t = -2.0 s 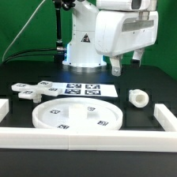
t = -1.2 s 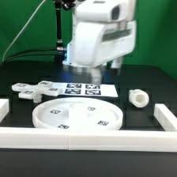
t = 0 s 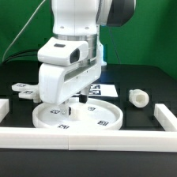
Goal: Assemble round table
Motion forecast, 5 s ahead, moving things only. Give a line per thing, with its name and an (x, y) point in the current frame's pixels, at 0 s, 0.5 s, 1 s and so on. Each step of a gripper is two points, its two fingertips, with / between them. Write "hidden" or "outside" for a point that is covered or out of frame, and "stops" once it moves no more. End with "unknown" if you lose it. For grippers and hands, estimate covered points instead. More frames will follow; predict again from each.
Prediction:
white round tabletop: (77, 117) (77, 117) (78, 116) (86, 118) (104, 120) (115, 121) (117, 121) stops
gripper: (67, 114)/(81, 103) (68, 117)/(82, 105) (72, 114)/(81, 107) (77, 115)/(85, 108) (98, 118)/(104, 110) (111, 119)/(117, 111) (110, 121)/(118, 109) (113, 94)/(128, 86) (132, 85)/(151, 81) (126, 85)/(152, 83) (125, 89)/(153, 89)

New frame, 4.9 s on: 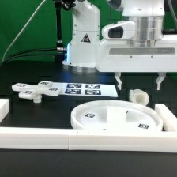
white cylindrical table leg: (138, 98) (138, 98) (138, 98) (138, 98) (138, 98) (139, 98) (139, 91) (138, 79) (137, 76) (136, 71) (133, 74)
gripper: (125, 90)/(153, 90) (124, 91)/(151, 91) (127, 90)/(153, 91) (125, 93)/(150, 92) (125, 98)/(150, 98) (129, 100)/(150, 100) (132, 100)/(147, 100) (130, 82)/(146, 80) (132, 85)/(148, 83) (129, 73)/(147, 71) (126, 77)/(144, 75)

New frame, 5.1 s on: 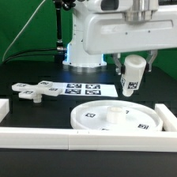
white cylindrical table leg: (133, 75) (127, 75) (117, 81) (120, 86) (120, 90) (119, 93) (117, 94) (115, 95) stops
gripper: (124, 74)/(143, 72) (118, 68)/(137, 68) (108, 74)/(127, 74) (113, 81)/(132, 80) (112, 83)/(131, 83) (110, 87)/(128, 87) (105, 88)/(133, 87) (100, 74)/(130, 74) (98, 67)/(128, 67) (100, 73)/(130, 70) (103, 78)/(132, 74)

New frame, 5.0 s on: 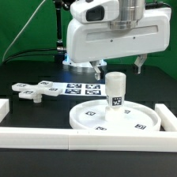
white cylindrical table leg: (115, 95) (115, 95) (115, 95) (116, 95) (117, 95) (118, 95) stops
gripper: (103, 78)/(132, 74) (101, 84)/(130, 79) (107, 87)/(125, 84) (107, 86)/(127, 85) (108, 84)/(126, 86) (113, 83)/(126, 87) (114, 84)/(120, 88) (117, 84)/(120, 89) (114, 84)/(127, 89) (110, 85)/(135, 87) (107, 87)/(138, 86)

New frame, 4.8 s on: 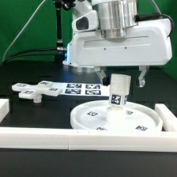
gripper: (108, 86)/(137, 86) (108, 86)/(139, 85) (111, 86)/(136, 82) (114, 90)/(131, 85) (116, 91)/(128, 85) (117, 90)/(126, 86) (111, 89)/(127, 87) (109, 89)/(128, 88) (107, 89)/(125, 89) (109, 88)/(122, 90) (112, 88)/(119, 91)

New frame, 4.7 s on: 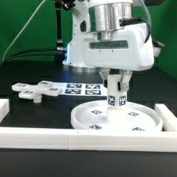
gripper: (110, 88)/(121, 90) (115, 88)/(117, 91) (117, 87)/(117, 93) (113, 88)/(124, 92) (111, 87)/(135, 89) (108, 89)/(137, 88) (107, 90)/(137, 86) (108, 91)/(133, 86) (114, 92)/(126, 85) (116, 93)/(121, 85) (116, 91)/(120, 86)

